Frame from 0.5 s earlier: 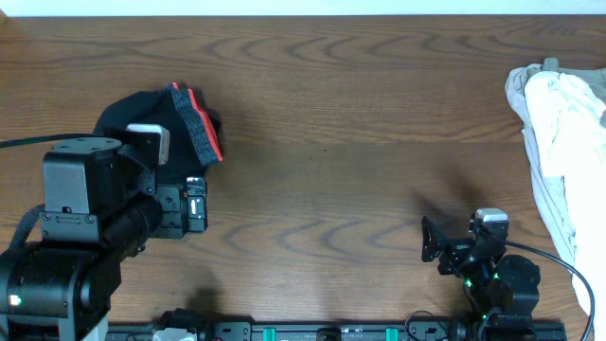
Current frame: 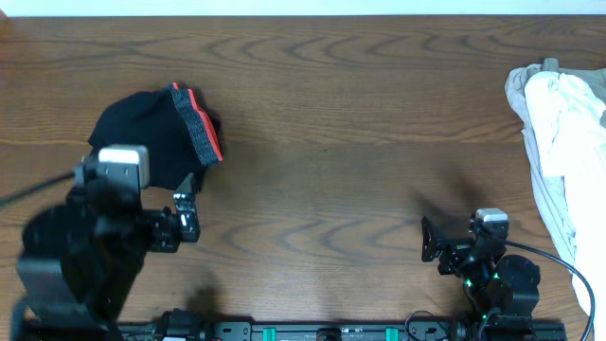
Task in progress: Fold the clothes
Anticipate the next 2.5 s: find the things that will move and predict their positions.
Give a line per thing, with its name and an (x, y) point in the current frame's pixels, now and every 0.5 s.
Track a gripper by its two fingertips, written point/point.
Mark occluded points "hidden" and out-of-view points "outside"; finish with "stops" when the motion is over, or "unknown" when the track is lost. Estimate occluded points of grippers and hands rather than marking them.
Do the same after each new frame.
robot's left gripper: (124, 170)/(191, 173) (144, 201)/(202, 201) (167, 200)/(218, 202) (174, 195)/(224, 198) stops

